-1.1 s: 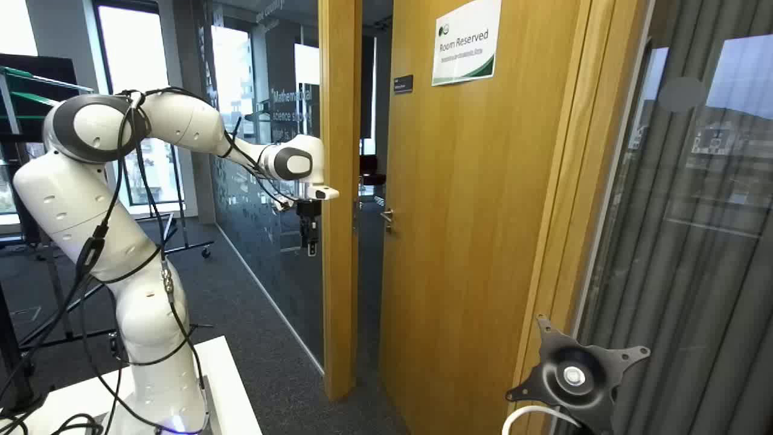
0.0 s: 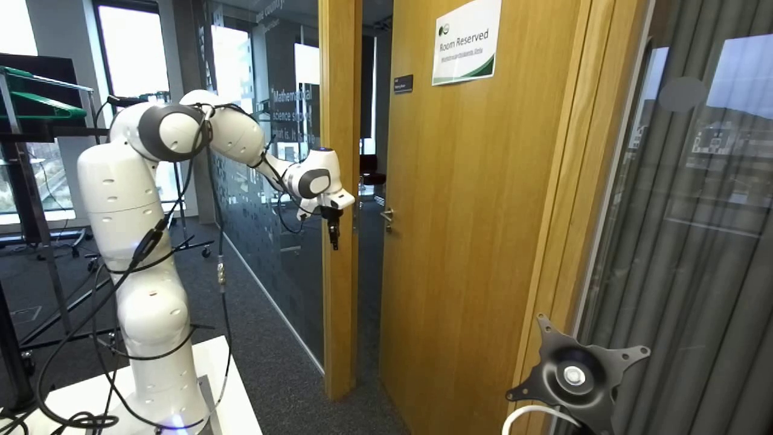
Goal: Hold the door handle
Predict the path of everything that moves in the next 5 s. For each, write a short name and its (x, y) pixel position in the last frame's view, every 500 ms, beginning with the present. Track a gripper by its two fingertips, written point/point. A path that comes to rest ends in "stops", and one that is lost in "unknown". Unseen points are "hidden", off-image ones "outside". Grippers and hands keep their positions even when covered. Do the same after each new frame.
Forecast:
gripper: (337, 249)/(338, 236) (356, 244)/(359, 230) (357, 245)/(360, 231) (368, 240)/(372, 225) (382, 228)/(384, 212) (391, 222)/(393, 206) (380, 222)/(385, 208) (378, 220)/(386, 208) (380, 223)/(392, 211) stops

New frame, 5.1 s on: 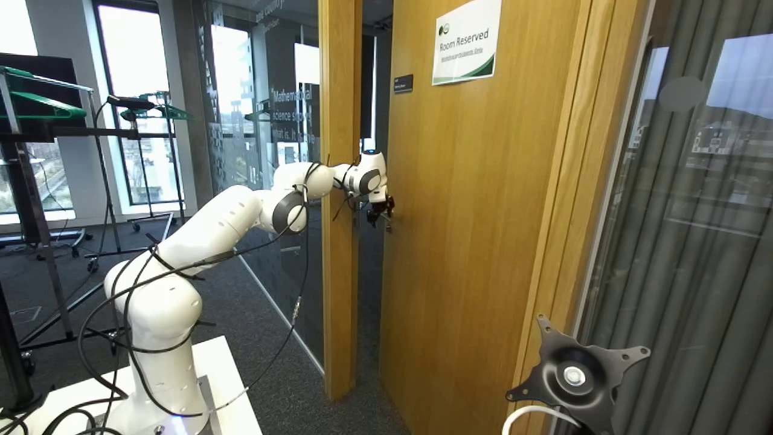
gripper: (377, 227)/(390, 217) (370, 229)/(384, 220) (374, 229)/(386, 218) (378, 227)/(389, 216) (379, 234)/(389, 223) (384, 224)/(393, 212) (388, 220)/(396, 207) (387, 232)/(395, 219) (386, 230)/(394, 218) (378, 223)/(386, 211) (370, 214)/(375, 202)

